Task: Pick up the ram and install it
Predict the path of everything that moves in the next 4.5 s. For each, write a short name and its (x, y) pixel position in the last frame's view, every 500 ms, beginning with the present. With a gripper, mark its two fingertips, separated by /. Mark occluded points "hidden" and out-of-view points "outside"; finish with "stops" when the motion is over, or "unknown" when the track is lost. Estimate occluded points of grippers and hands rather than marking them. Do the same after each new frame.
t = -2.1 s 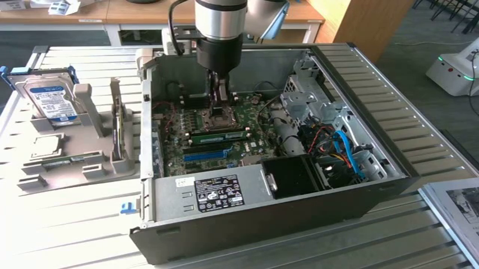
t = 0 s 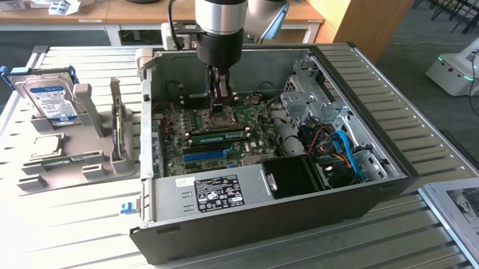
robot gripper: (217, 111)/(216, 102) (218, 107)/(215, 98) (218, 102)/(215, 93) stops

